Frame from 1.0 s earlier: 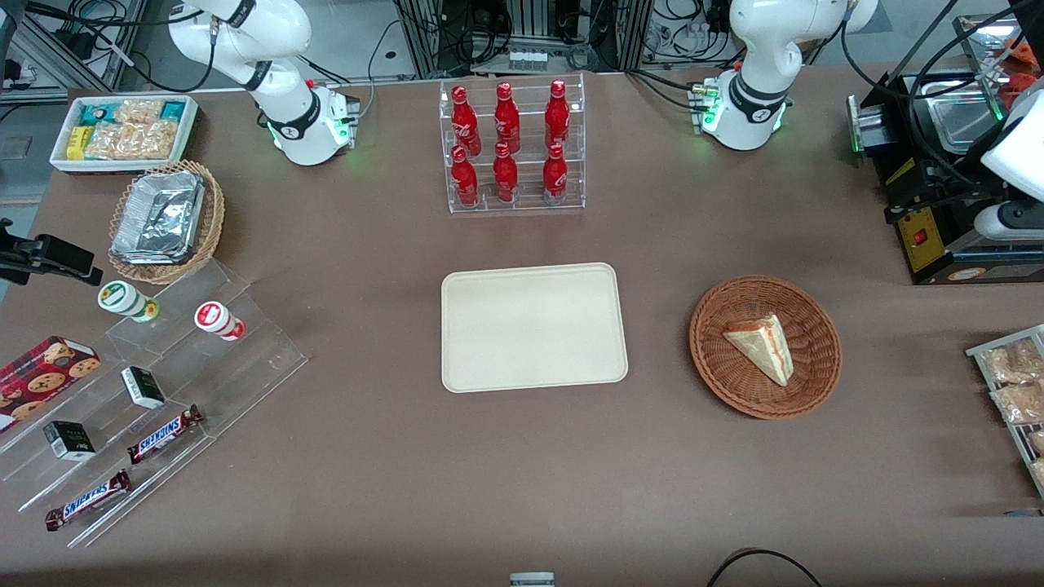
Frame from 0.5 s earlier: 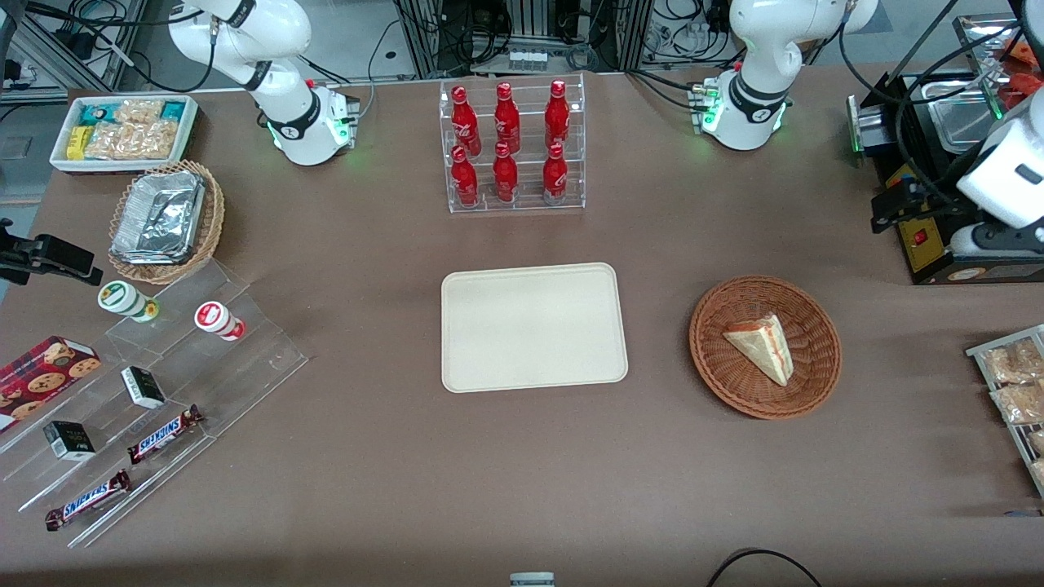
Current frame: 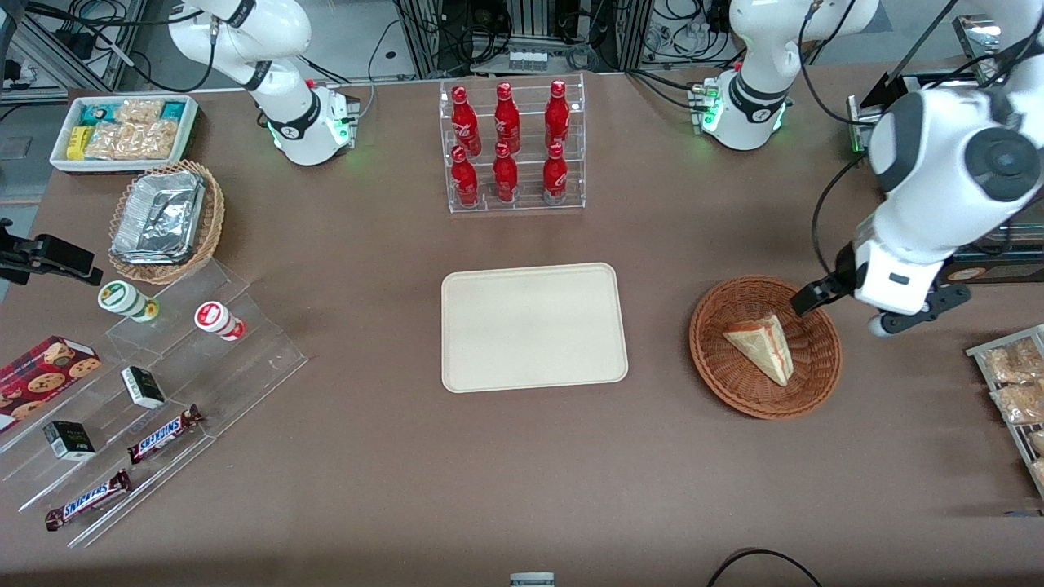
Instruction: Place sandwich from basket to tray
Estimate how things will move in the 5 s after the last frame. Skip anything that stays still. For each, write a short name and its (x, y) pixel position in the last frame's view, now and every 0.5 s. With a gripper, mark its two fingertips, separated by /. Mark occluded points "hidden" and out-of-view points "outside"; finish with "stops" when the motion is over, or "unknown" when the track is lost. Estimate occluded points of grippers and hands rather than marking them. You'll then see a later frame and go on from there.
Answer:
triangular sandwich: (762, 347) (762, 347) (772, 344) (782, 340) (754, 327) (668, 300) (568, 312) (530, 320) (528, 329) stops
gripper: (800, 310)/(848, 289) (771, 332)/(802, 302) (751, 347)/(779, 318) (754, 348)/(771, 330) (796, 308)/(805, 301) (670, 270)/(680, 268) (555, 281)/(565, 281) (534, 299)/(542, 299) (528, 312)/(536, 311) (515, 315)/(543, 314) (528, 293)/(581, 280)

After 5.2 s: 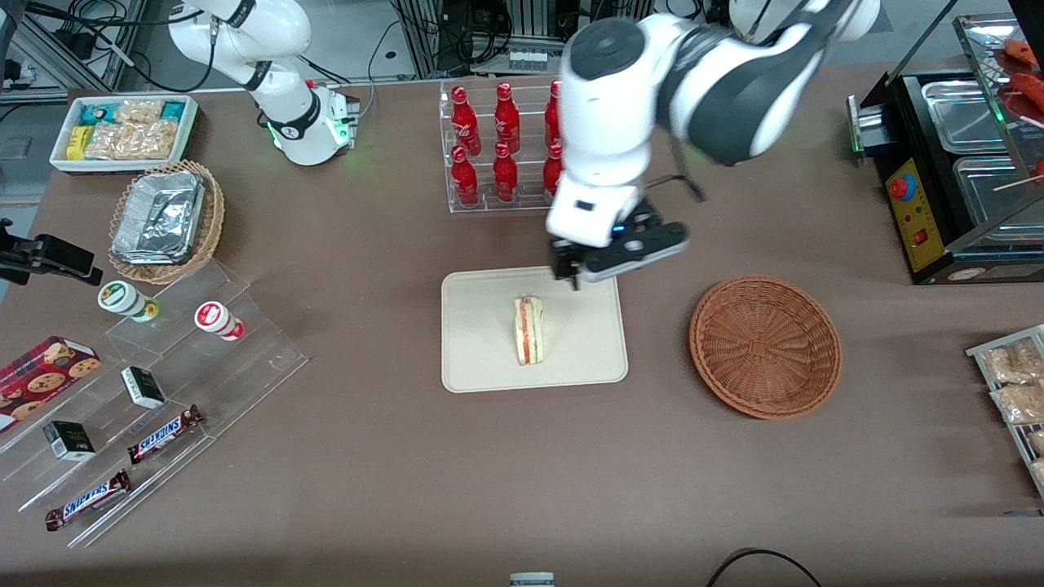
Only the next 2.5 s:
gripper: (578, 286)/(634, 266) (696, 267)/(759, 248) (836, 249)/(906, 240) (883, 221)/(954, 217) (885, 217)/(955, 215) (875, 219)/(945, 217)

